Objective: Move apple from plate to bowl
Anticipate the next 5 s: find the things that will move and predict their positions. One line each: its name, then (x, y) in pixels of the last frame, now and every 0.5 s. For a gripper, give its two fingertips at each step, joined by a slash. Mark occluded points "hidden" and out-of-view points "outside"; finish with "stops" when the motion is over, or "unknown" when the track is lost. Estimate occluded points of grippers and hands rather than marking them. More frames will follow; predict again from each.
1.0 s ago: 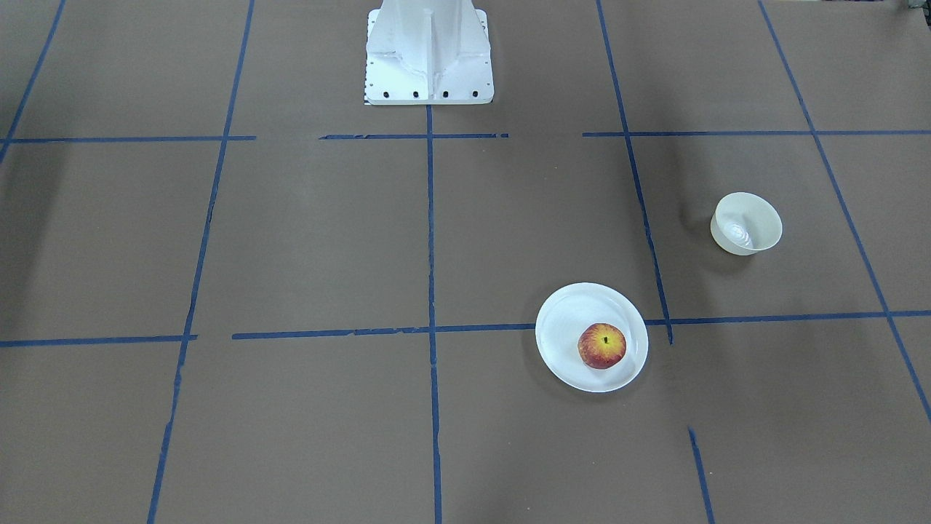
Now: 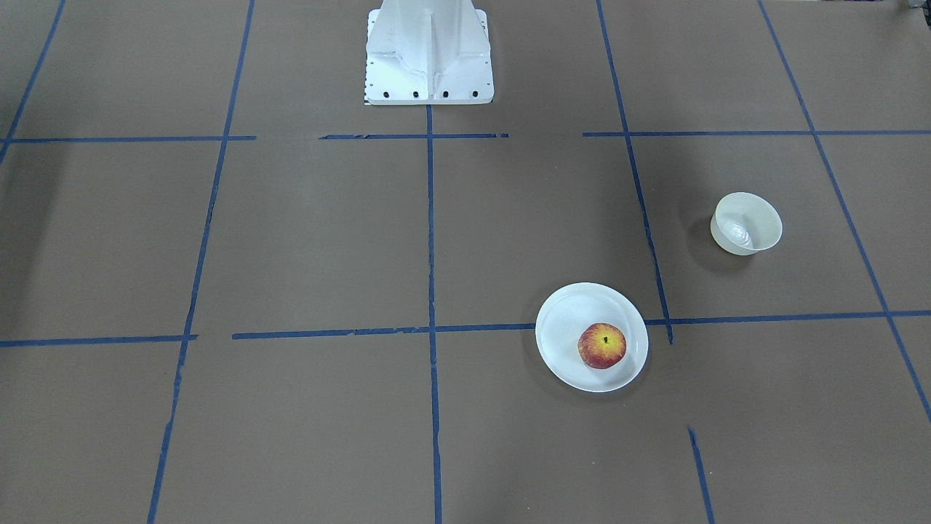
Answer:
red and yellow apple: (602, 346) (602, 346) (602, 346) (602, 346) (602, 346) (602, 346) (602, 346) (611, 341) (632, 330) (668, 293) (724, 224)
robot's left gripper: outside (907, 252)/(841, 248) (763, 264)/(702, 259) (668, 300)/(611, 300) (652, 338)/(598, 342) (642, 346)/(589, 350) (625, 343)/(574, 346) (620, 342)/(572, 345) (638, 350)/(599, 353) (677, 286)/(637, 286) (735, 214)/(697, 214)

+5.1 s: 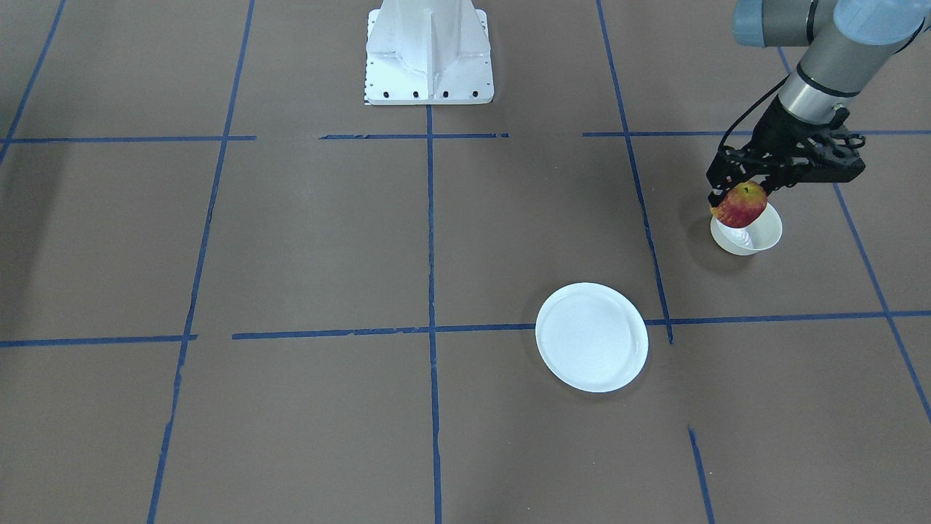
robot's left gripper: (752, 204)/(715, 205) (779, 200)/(744, 202) (765, 208)/(731, 210) (766, 209)/(721, 211) (781, 208)/(733, 206) (915, 227)/(851, 219) outside outside stops

